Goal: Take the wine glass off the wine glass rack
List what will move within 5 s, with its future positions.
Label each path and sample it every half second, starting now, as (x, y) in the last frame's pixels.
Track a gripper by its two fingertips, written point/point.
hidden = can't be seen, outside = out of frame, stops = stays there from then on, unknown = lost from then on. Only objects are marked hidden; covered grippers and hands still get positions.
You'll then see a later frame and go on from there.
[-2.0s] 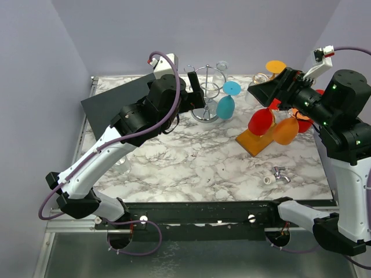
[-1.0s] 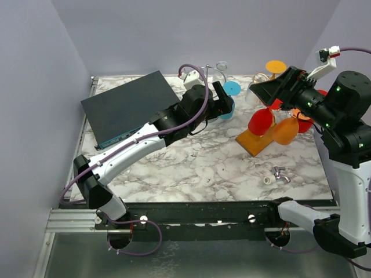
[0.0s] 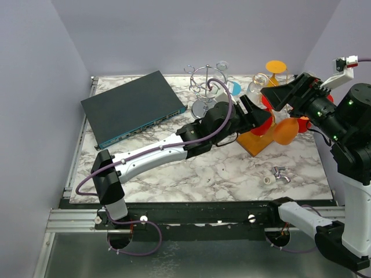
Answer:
robot's left gripper: (257, 118)/(269, 113) (269, 114)/(276, 110) (273, 112)/(277, 109) (272, 114)/(276, 111) (274, 108)/(275, 107) (275, 108)/(275, 108) (274, 109)/(274, 109) (271, 107)/(272, 107) (269, 108)/(273, 104) stops
robot's right gripper: (264, 89)/(281, 93) (270, 89)/(288, 93) (273, 91)/(291, 95) (274, 91)/(292, 95) stops

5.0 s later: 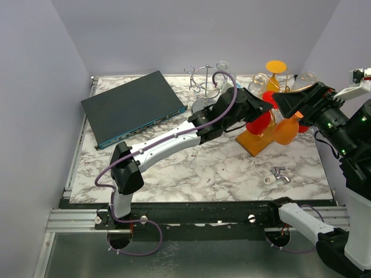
red wine glass: (261, 116) (261, 112) (260, 113) (260, 113) (259, 114) (258, 114) (259, 114) (257, 114) (263, 106) (269, 113) (266, 122)
robot's left gripper: (269, 105)/(270, 104) (270, 106)/(270, 106) (270, 106)/(270, 106) (266, 104)/(266, 104) (263, 102)/(263, 102) (263, 103)/(263, 103) (264, 104)/(264, 104) (262, 104)/(262, 104) (268, 94)/(268, 94) (276, 103)/(276, 103) (273, 113)/(273, 113)

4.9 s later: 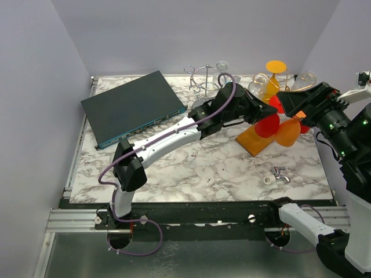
red wine glass: (270, 119) (250, 126) (205, 105) (182, 78) (192, 67) (194, 64) (199, 64) (209, 69) (194, 83) (166, 107) (157, 125)
robot's left gripper: (276, 110)/(276, 110) (257, 124)/(257, 124) (199, 98)/(199, 98) (171, 68)/(171, 68) (171, 56)/(171, 56) (169, 55)/(169, 55) (169, 59)/(169, 59) (179, 87)/(167, 67) (140, 100)/(147, 82) (98, 102)/(112, 86) (93, 104)/(108, 89)
robot's right gripper: (280, 91)/(297, 98) (276, 94)/(294, 99) (242, 94)/(255, 98) (209, 88)/(221, 91) (206, 82)/(216, 85) (206, 75)/(209, 74) (206, 74)/(204, 72) (215, 67)/(215, 67) (196, 79)/(196, 79) (156, 109)/(156, 109) (151, 129)/(151, 129)

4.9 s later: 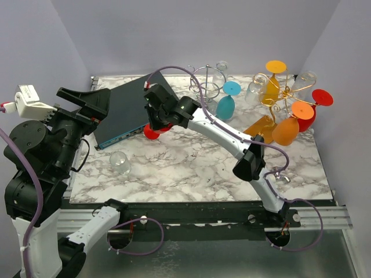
red wine glass: (158, 125) (156, 129) (153, 133) stops
robot's left gripper: (93, 104)/(108, 88) (95, 106)/(110, 91) (96, 107)/(112, 92) (96, 107)/(112, 92) (102, 103)/(118, 88) (125, 95)/(139, 81) (155, 99)/(169, 86) (219, 115)/(236, 108) (244, 118)/(259, 112) (264, 119)/(275, 113) (263, 114)/(273, 107)
robot's right gripper: (151, 128)/(151, 128) (149, 135)/(149, 135) (145, 135)/(150, 133) (138, 136)/(149, 131) (134, 123)/(150, 117) (164, 86)/(188, 81) (235, 58)/(261, 63) (292, 88)/(317, 100) (295, 100)/(321, 114) (299, 104)/(326, 117) (276, 79)/(306, 88)

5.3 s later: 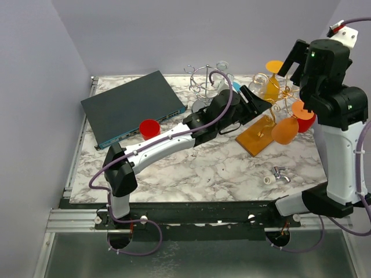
orange wine glass: (289, 126) (290, 126) (289, 125) (284, 121) (278, 117) (273, 114) (272, 114) (271, 115) (271, 114) (271, 114) (275, 113)
gold wire rack with wooden base: (268, 118) (268, 118) (268, 118) (267, 115) (266, 113) stops
yellow wine glass: (272, 86) (272, 86) (273, 85) (275, 83) (277, 80) stops
red wine glass: (309, 114) (309, 114) (308, 113) (305, 113) (301, 113) (298, 112) stops
clear wine glass: (256, 90) (256, 89) (257, 87) (258, 83) (258, 78) (259, 74) stops
robot's left gripper: (261, 111)/(270, 104) (259, 104)/(264, 100) (263, 97)/(263, 97) (263, 88)/(263, 88) (258, 80)/(258, 80) (253, 77)/(253, 77) (251, 78)/(253, 76) (249, 80)/(254, 75) (248, 81)/(254, 73) (245, 82)/(253, 74) (244, 79)/(251, 71)
robot's right gripper: (289, 64)/(317, 75) (302, 59)/(326, 73) (301, 64)/(325, 78) (295, 71)/(319, 83) (295, 78)/(318, 90) (288, 102)/(307, 115) (290, 100)/(302, 110) (288, 104)/(298, 112) (289, 99)/(296, 107) (288, 101)/(292, 105) (290, 100)/(290, 100)

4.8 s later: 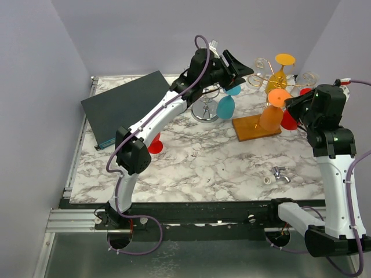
orange wine glass: (273, 113) (281, 115) (281, 117) (276, 116) (273, 115) (273, 111) (281, 108) (284, 112) (286, 124) (258, 125) (237, 96)
robot's left gripper: (244, 79)/(252, 71) (243, 80)/(250, 72) (242, 79)/(250, 71) (241, 80)/(248, 72) (240, 80)/(247, 72) (240, 79)/(247, 71) (239, 81)/(246, 72) (238, 81)/(246, 73) (234, 87)/(241, 79) (206, 102)/(213, 95) (191, 101)/(195, 95)
robot's right gripper: (289, 101)/(290, 102) (290, 99)/(290, 99) (288, 102)/(288, 102) (283, 101)/(283, 101) (284, 100)/(284, 100) (285, 96)/(285, 96) (294, 95)/(294, 95) (298, 99)/(298, 99) (300, 112)/(300, 112) (271, 111)/(271, 111) (256, 76)/(256, 76)

